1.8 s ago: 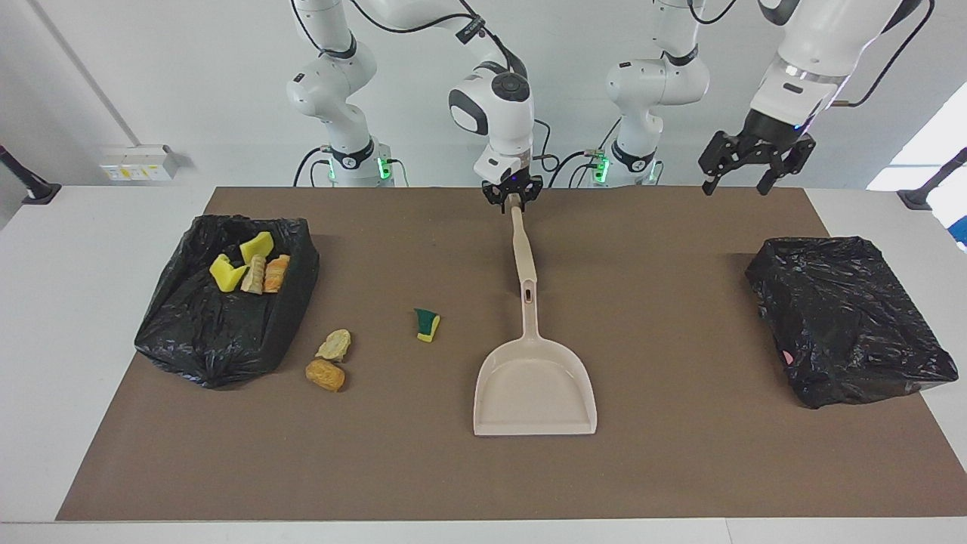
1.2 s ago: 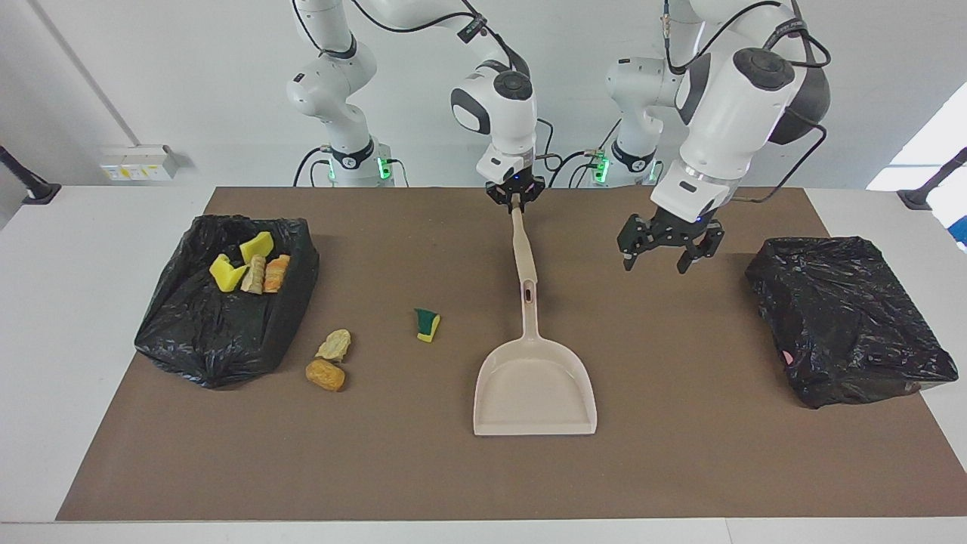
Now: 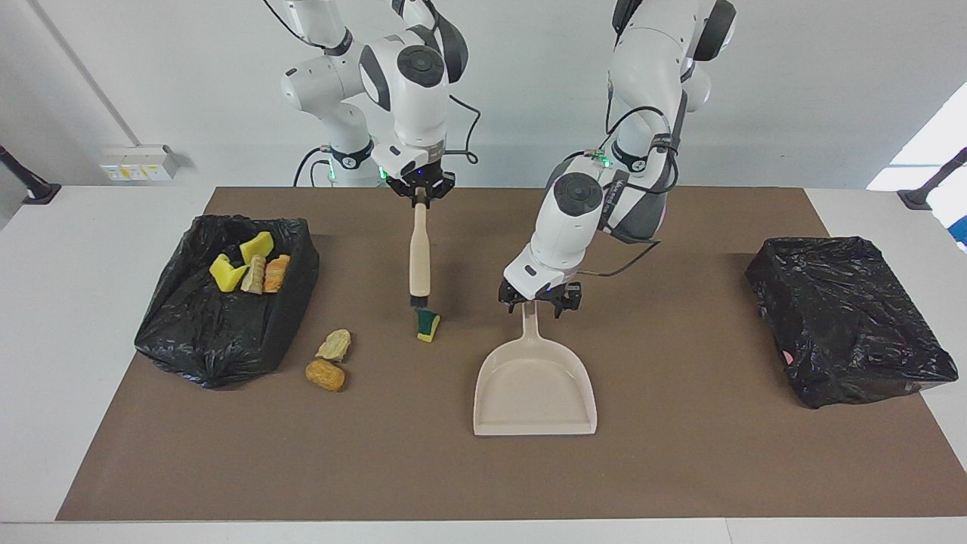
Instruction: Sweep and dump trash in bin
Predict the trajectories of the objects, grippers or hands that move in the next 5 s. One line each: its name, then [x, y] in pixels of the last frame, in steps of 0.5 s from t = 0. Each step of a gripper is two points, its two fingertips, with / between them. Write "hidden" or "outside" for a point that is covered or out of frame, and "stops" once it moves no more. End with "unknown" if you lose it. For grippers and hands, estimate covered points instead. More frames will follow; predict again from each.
beige hand brush: [420, 254] [347, 283] [305, 333] [346, 338] [413, 321] [419, 316] [423, 317] [454, 311] [503, 292] [535, 270] [525, 252]
beige dustpan: [535, 378] [535, 378] [539, 379] [537, 367] [584, 336] [608, 324] [607, 315] [590, 302] [586, 302] [593, 307] [615, 322]
green and yellow sponge piece: [428, 325] [428, 325] [428, 325] [429, 324] [451, 315] [467, 310] [473, 308] [489, 303] [539, 284] [589, 289] [614, 305]
pale yellow food scrap: [334, 345] [334, 345] [335, 344] [363, 335] [431, 316] [446, 309] [451, 308] [469, 302] [518, 288] [564, 286] [585, 302]
orange-brown nugget: [325, 375] [325, 375] [326, 375] [363, 368] [435, 351] [454, 342] [462, 342] [481, 340] [529, 327] [586, 326] [635, 340]
robot's left gripper: [512, 310]/[554, 315] [516, 314]/[546, 317] [532, 315]/[546, 316] [556, 298]/[570, 304] [637, 280]/[648, 290] [670, 283]/[678, 296] [672, 279]/[679, 291] [648, 272]/[653, 284] [642, 271]/[648, 282] [644, 276]/[650, 287] [668, 283]/[677, 293]
robot's right gripper: [414, 206]/[426, 206] [341, 235]/[353, 236] [305, 283]/[318, 285] [336, 291]/[348, 290] [403, 276]/[414, 274] [407, 269]/[418, 267] [400, 276]/[411, 274] [442, 268]/[453, 267] [490, 251]/[501, 249] [533, 230]/[543, 226] [509, 205]/[519, 201]

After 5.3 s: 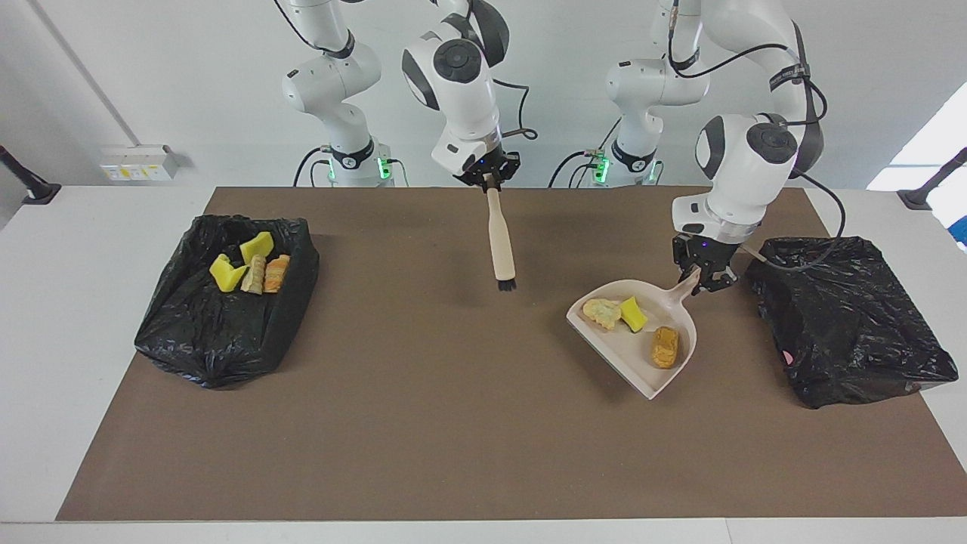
beige hand brush: [500, 239] [518, 226] [528, 228] stops
beige dustpan: [638, 331] [681, 321] [787, 301] [869, 275] [898, 261] [902, 265] [914, 274] [919, 279] [902, 263] [881, 270] [801, 292]
green and yellow sponge piece: [633, 314] [671, 306] [764, 289] [839, 265] [875, 251] [877, 257] [881, 270] [878, 282] [843, 286] hidden [854, 290]
pale yellow food scrap: [601, 313] [640, 310] [741, 301] [823, 281] [847, 262] [835, 262] [806, 269] [805, 264] [805, 264] hidden hidden
orange-brown nugget: [665, 346] [711, 332] [814, 306] [893, 277] [924, 268] [892, 287] [826, 322] [826, 322] [826, 322] [826, 322] hidden
robot's left gripper: [683, 283]/[695, 293] [697, 267]/[710, 275] [788, 235]/[804, 240] [850, 207]/[866, 210] [916, 193]/[934, 198] [956, 201]/outside outside outside outside [951, 194]/outside [820, 215]/[839, 220]
robot's right gripper: [487, 190]/[498, 188] [510, 178]/[521, 177] [523, 191]/[532, 191] [521, 192]/[534, 192] [504, 179]/[541, 179] [461, 171]/[504, 164] [390, 187]/[436, 171] [302, 191]/[353, 176] [225, 192]/[281, 184] [208, 194]/[265, 192] [218, 194]/[274, 192]

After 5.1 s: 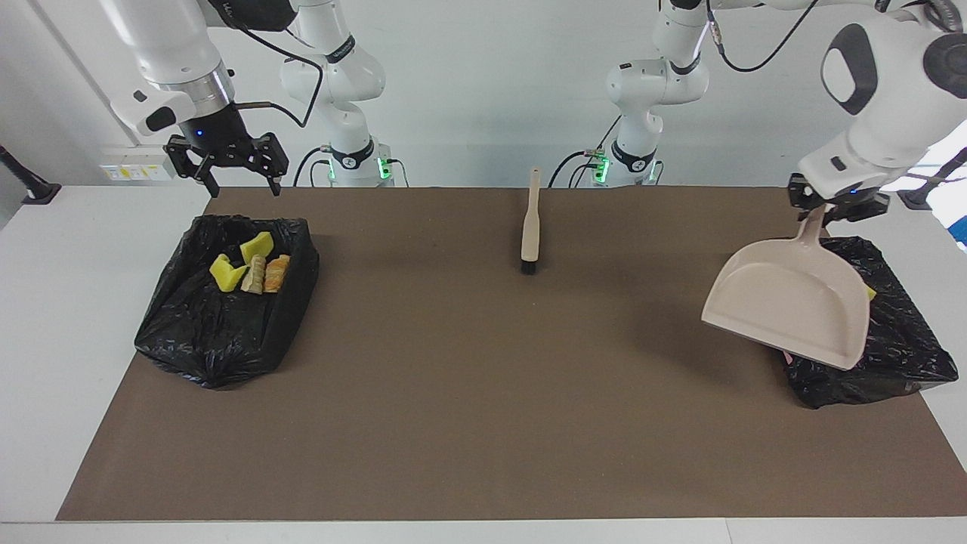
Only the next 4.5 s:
beige dustpan: [790, 295] [644, 318] [565, 346] [514, 356] [505, 353] [506, 358] stops
robot's left gripper: [798, 218]/[816, 223] [649, 245]/[666, 248] [545, 287]/[560, 289] [508, 291]/[522, 293] [493, 299]/[506, 300] [496, 299]/[521, 301] [541, 293]/[583, 290] [634, 268]/[676, 263] [715, 251]/[756, 247] [753, 211]/[799, 209]

